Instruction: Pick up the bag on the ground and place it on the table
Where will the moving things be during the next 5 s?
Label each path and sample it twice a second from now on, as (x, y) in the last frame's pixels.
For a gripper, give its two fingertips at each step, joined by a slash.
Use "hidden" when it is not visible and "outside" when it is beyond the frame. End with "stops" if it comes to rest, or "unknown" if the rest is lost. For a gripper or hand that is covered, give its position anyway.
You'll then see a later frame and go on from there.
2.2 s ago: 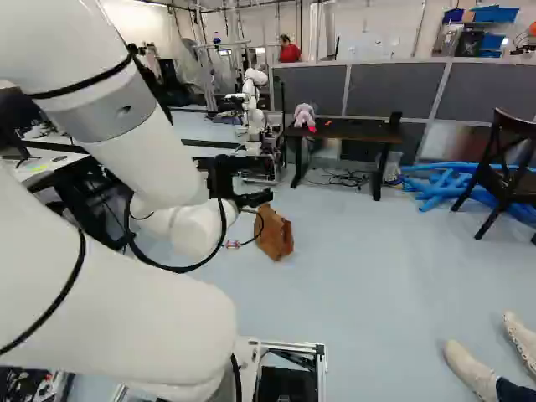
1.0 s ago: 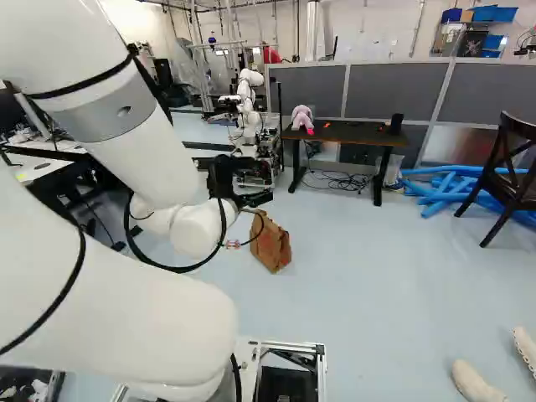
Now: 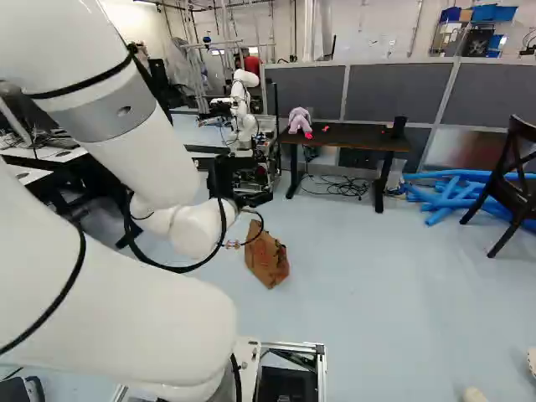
brown paper bag: (266, 255) (266, 265) (267, 276) (269, 287) (267, 296) (264, 301) stops
black robot gripper: (241, 193)/(271, 193) (241, 193)/(271, 193) (241, 193)/(271, 193) (241, 193)/(271, 193) (241, 193)/(271, 193) (241, 192)/(271, 192) (240, 189)/(271, 190) (240, 193)/(271, 195) (238, 201)/(271, 203) (237, 208)/(270, 211) (236, 216)/(269, 219)

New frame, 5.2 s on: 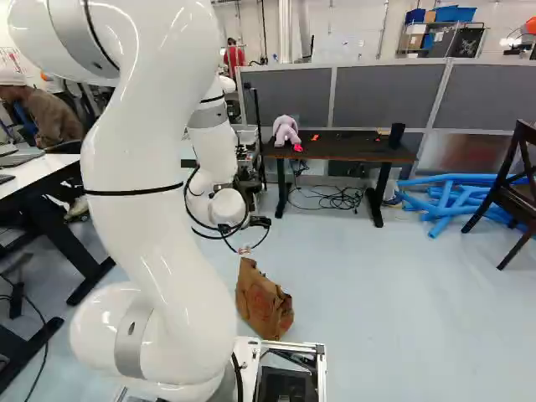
black robot gripper: (235, 219)/(269, 222) (237, 230)/(272, 232) (238, 233)/(276, 233) (239, 238)/(279, 233) (241, 245)/(280, 238) (243, 252)/(280, 245) (244, 262)/(281, 253) (246, 270)/(280, 256) (250, 278)/(278, 259) (251, 283)/(277, 264) (250, 289)/(276, 268)

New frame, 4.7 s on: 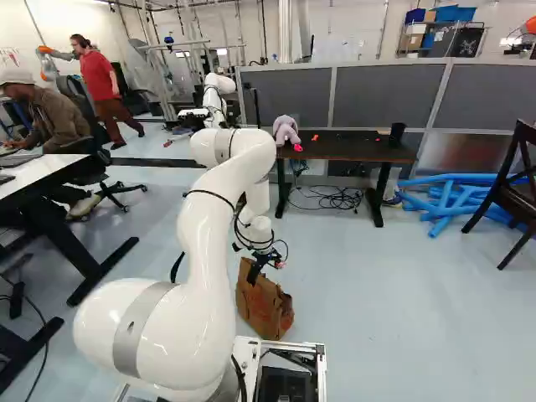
brown paper bag: (264, 301) (264, 301) (264, 301) (264, 301) (264, 301) (264, 301) (263, 301) (259, 300) (255, 300) (250, 300) (248, 299)
black robot gripper: (251, 286)/(277, 265) (250, 291)/(276, 271) (248, 295)/(273, 276) (250, 300)/(271, 281) (254, 297)/(268, 284) (257, 294)/(265, 287) (259, 292)/(262, 289) (254, 291)/(257, 288) (248, 290)/(253, 288) (243, 291)/(247, 289) (239, 290)/(243, 288)

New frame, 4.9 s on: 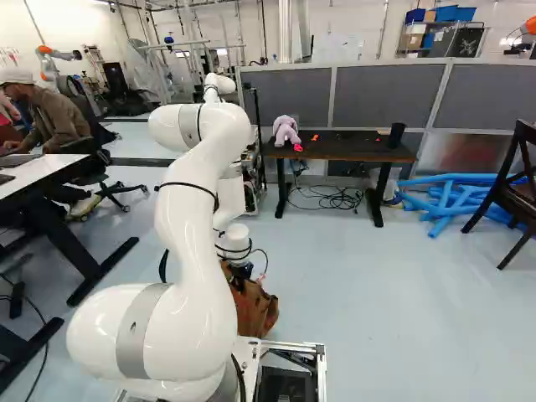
brown paper bag: (248, 300) (247, 297) (247, 295) (247, 293) (250, 293) (255, 293) (259, 292) (258, 286) (256, 279) (253, 270) (248, 258)
black robot gripper: (240, 291)/(244, 289) (238, 287)/(242, 284) (238, 283)/(242, 281) (239, 281)/(243, 279) (242, 279)/(246, 276) (246, 278)/(250, 276) (249, 274)/(253, 271) (247, 266)/(252, 263) (245, 258)/(250, 255) (242, 249)/(247, 246) (236, 239)/(242, 237)

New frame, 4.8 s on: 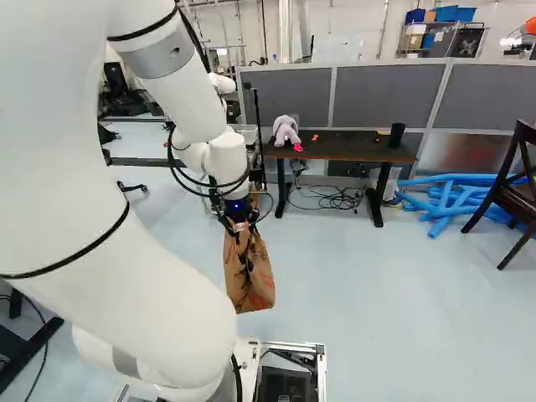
brown paper bag: (249, 262) (247, 252) (243, 241) (239, 235) (243, 231) (250, 220) (257, 199) (254, 187) (250, 175) (248, 172) (247, 171)
black robot gripper: (237, 242)/(243, 240) (236, 234)/(241, 232) (232, 224)/(238, 223) (228, 217)/(236, 215) (231, 209)/(238, 207) (237, 196)/(244, 194) (244, 175)/(250, 173) (240, 162)/(247, 160) (237, 148)/(245, 147) stops

